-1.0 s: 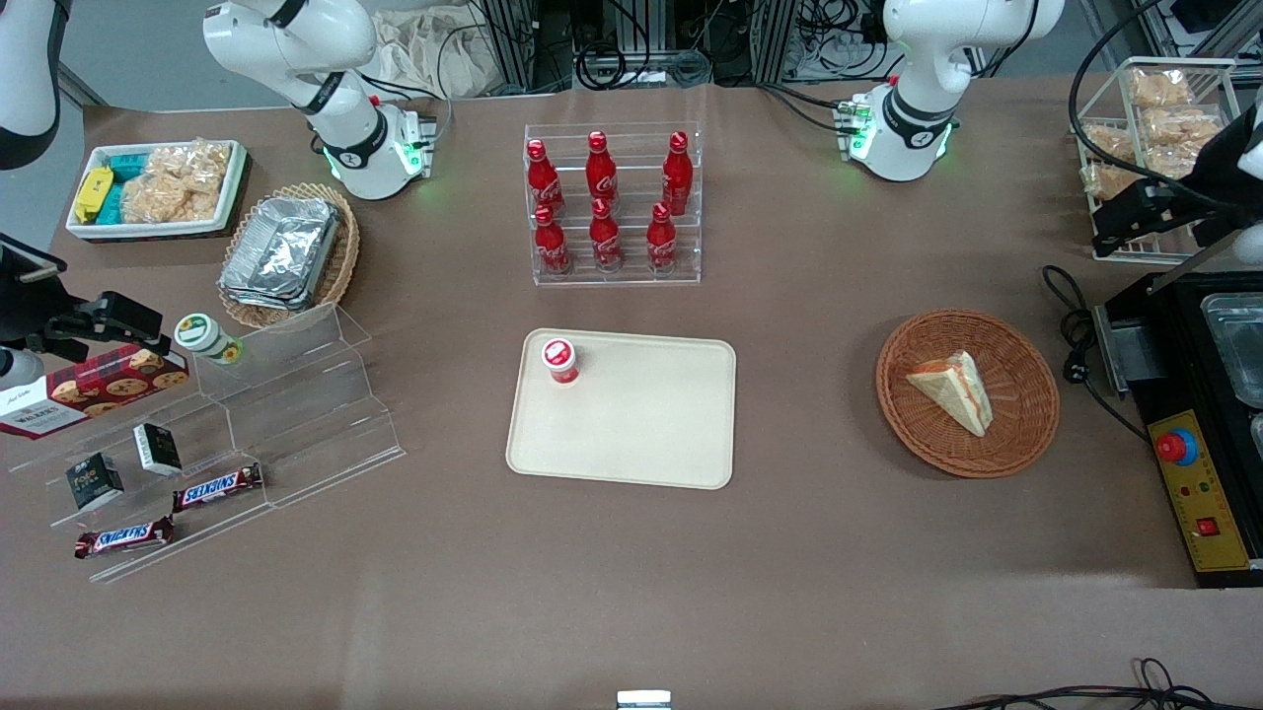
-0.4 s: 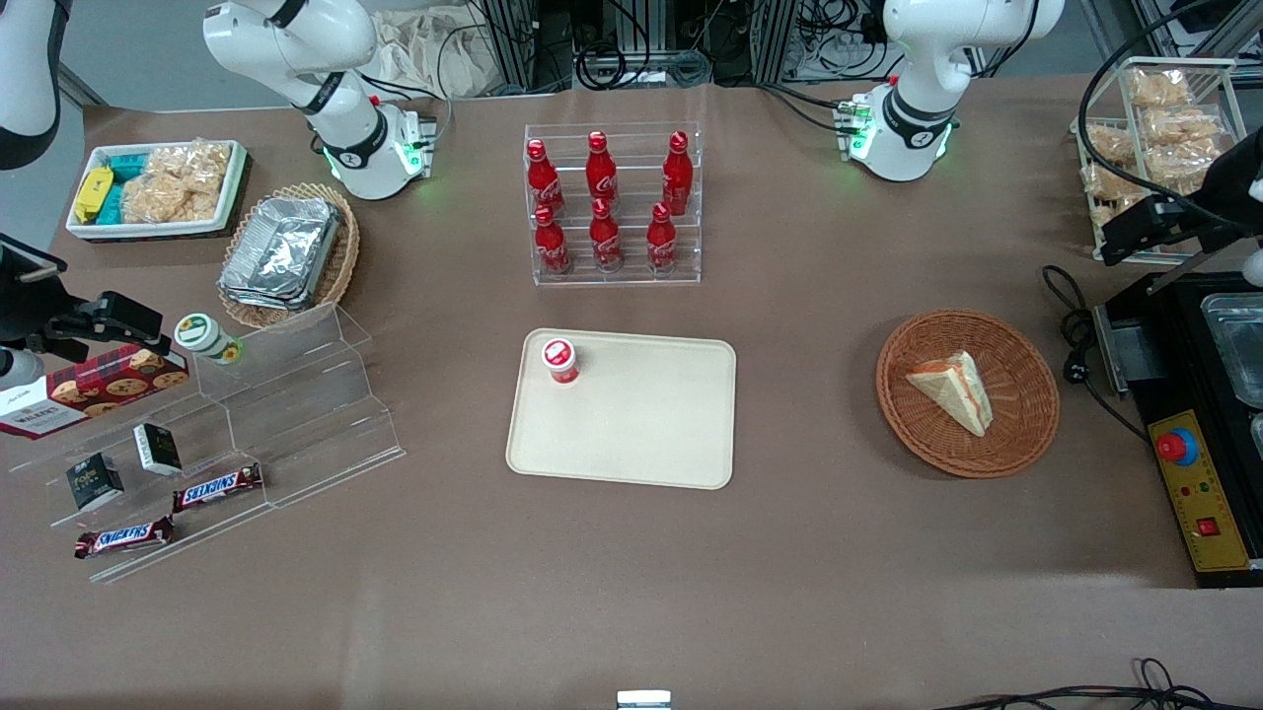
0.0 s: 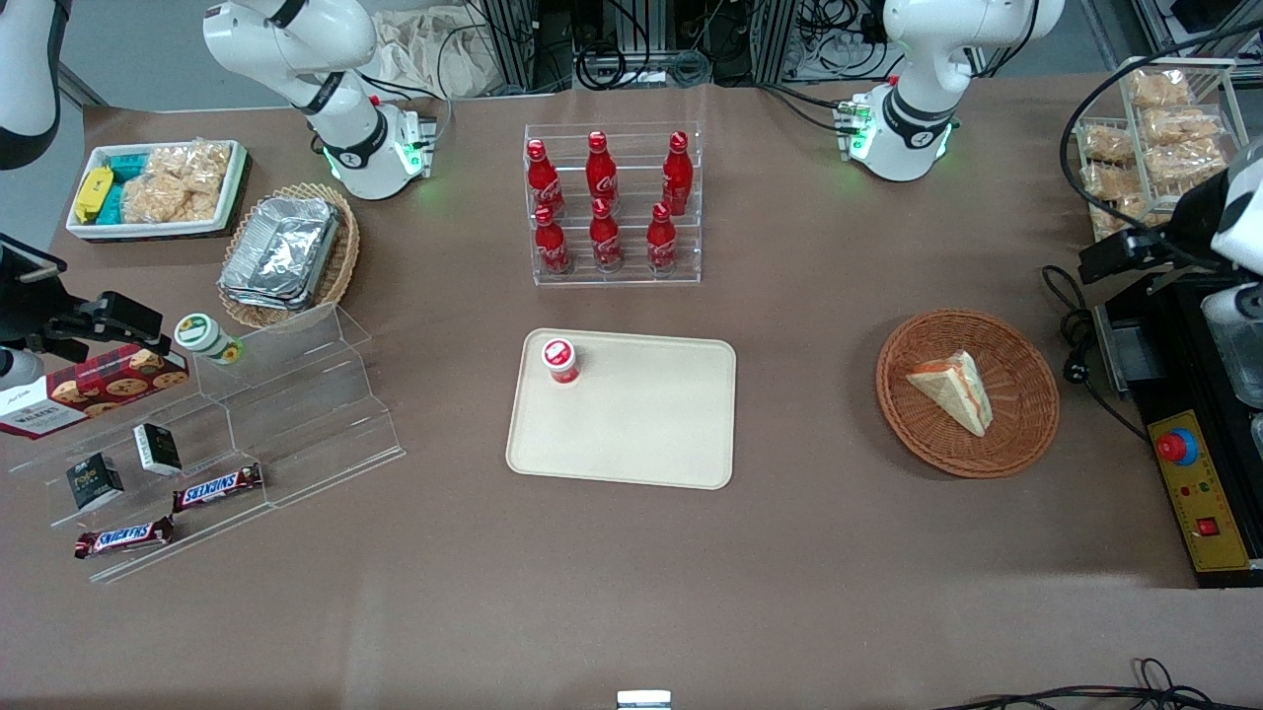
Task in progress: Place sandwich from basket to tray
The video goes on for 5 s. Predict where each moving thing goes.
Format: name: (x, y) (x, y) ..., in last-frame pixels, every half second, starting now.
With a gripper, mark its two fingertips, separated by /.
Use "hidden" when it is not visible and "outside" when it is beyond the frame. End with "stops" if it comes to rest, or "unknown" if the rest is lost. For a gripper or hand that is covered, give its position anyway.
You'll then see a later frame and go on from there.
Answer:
triangular wrapped sandwich: (953, 391) (953, 391) (953, 391) (953, 391) (954, 391) (960, 393) (928, 355) (895, 317) (777, 348) hidden hidden
gripper: (1089, 286)/(1169, 271) (1043, 354)/(1108, 329) (995, 384)/(1045, 352) (954, 404)/(995, 372) (949, 411)/(980, 382) (977, 413)/(985, 405) (1027, 375)/(1038, 366) (896, 326)/(912, 320) (764, 337)/(777, 335) (706, 401)/(718, 399) (692, 412)/(706, 411)

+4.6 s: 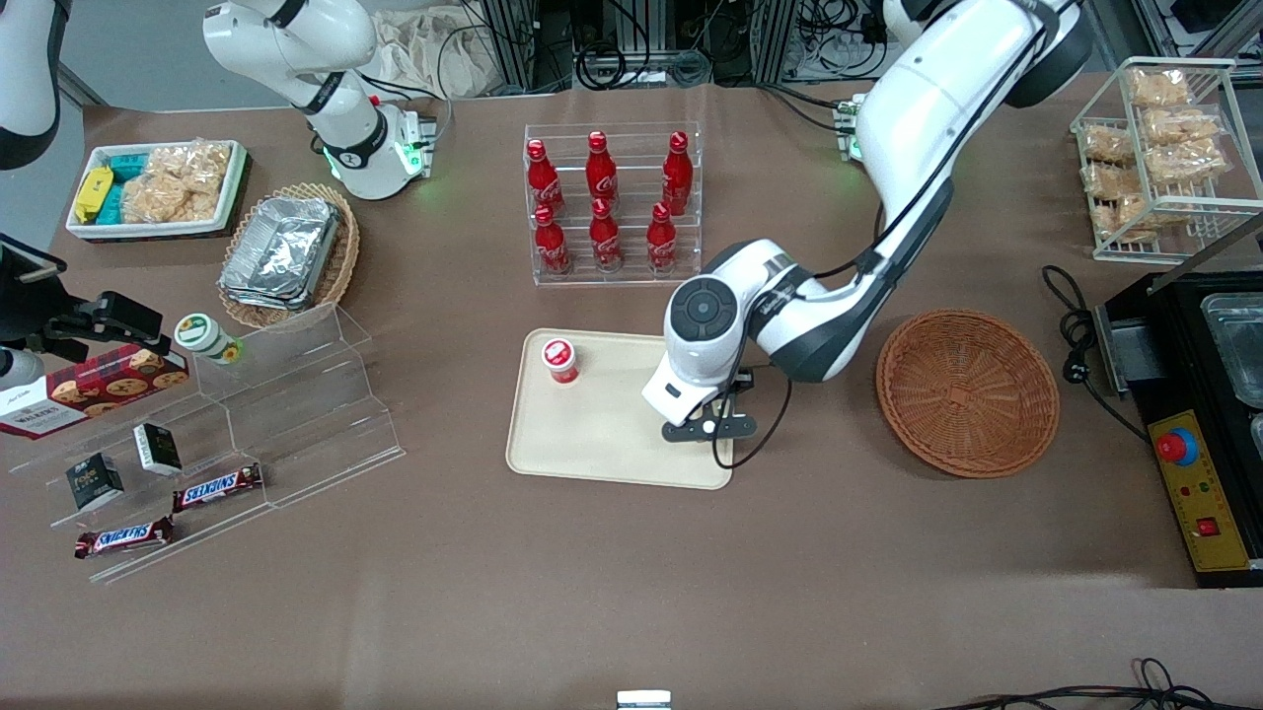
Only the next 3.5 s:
gripper: (702, 404)/(715, 403) (692, 412)/(707, 411) (671, 423)/(722, 418) (692, 426)/(750, 408) (789, 436)/(850, 407) (932, 397)/(1004, 376) (1038, 310)/(1120, 299) (1097, 265)/(1178, 257)

